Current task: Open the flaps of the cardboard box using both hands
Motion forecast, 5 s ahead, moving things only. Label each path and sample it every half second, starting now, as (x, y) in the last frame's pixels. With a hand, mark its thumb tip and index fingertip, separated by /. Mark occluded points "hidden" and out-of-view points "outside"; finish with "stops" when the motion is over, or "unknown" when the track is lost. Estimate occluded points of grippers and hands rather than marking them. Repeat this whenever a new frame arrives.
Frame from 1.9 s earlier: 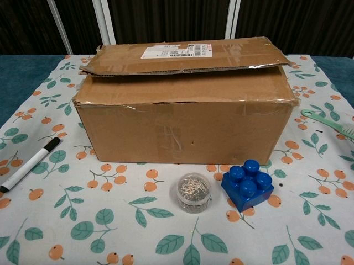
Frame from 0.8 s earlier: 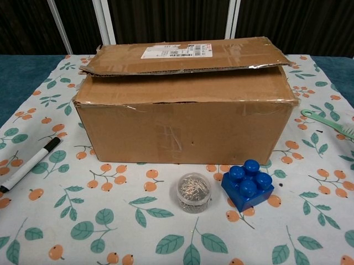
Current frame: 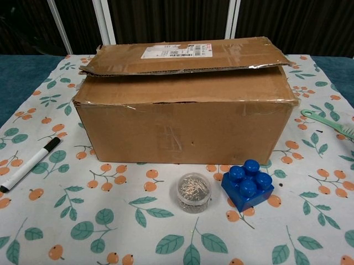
brown cardboard box: (186, 100) (186, 100) (186, 100) (186, 93) (186, 86) (186, 88) (186, 100) stops
left robot hand: (60, 53)/(69, 0) (96, 77)/(127, 0) (113, 78)/(144, 10) (130, 34)/(149, 0) outside outside (138, 6)/(160, 0) outside (126, 17)/(143, 15) (129, 27)/(141, 26) (135, 40)/(143, 36)

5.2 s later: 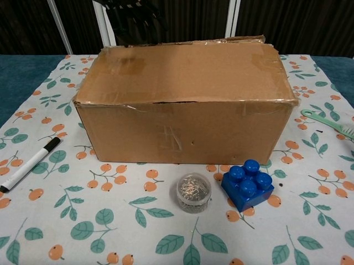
brown cardboard box: (186, 100) (186, 100) (186, 101) (187, 102) (189, 100) (194, 88) (195, 82) (192, 77) (194, 110) (198, 132) (198, 132)
left robot hand: (137, 43)/(145, 39) (139, 46)/(148, 42) (141, 47)/(148, 46) (141, 45)/(147, 49) (144, 25)/(150, 32) outside outside outside (152, 36)/(137, 85) outside outside

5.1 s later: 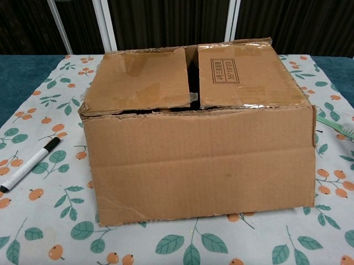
brown cardboard box: (198, 132) (198, 132) (198, 132) (198, 132) (197, 133) (193, 132) (189, 131) (188, 129) (182, 126) (180, 128) (184, 132)
left robot hand: outside (134, 21)/(146, 17) (163, 57)/(172, 48) (174, 73)/(182, 57) (174, 82)/(181, 65) (170, 75)/(176, 60) (155, 37)/(161, 28) outside outside outside outside

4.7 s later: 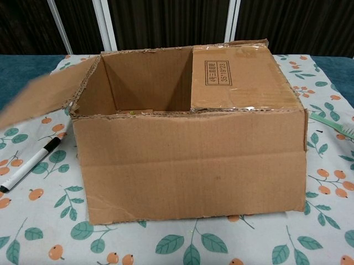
right robot hand: outside outside outside outside outside outside outside (181, 24)/(175, 7) (177, 48)/(177, 31) (179, 80)/(174, 57) (189, 87)/(173, 67)

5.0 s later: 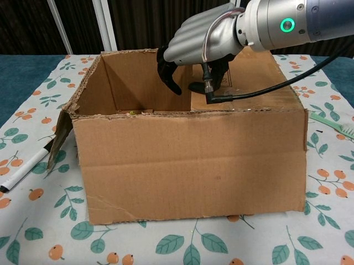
brown cardboard box: (186, 133) (189, 133) (192, 133) (192, 132) (193, 131) (194, 128) (202, 123) (210, 120) (212, 119) (211, 118) (202, 118)
right robot hand: (189, 87)/(173, 67) (198, 80)/(165, 58) (206, 82)/(170, 62) (210, 60)/(174, 46) (218, 39)/(178, 21) (232, 13)/(199, 11) (260, 0)/(232, 0) outside outside outside (329, 18)/(318, 6)

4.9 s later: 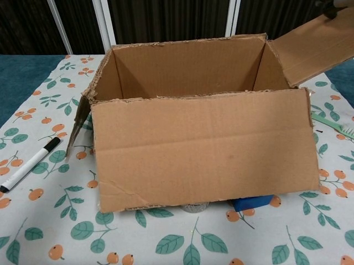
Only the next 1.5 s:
brown cardboard box: (204, 118) (196, 118) stops
right robot hand: (331, 17)/(318, 4) (322, 24)/(320, 11) outside outside

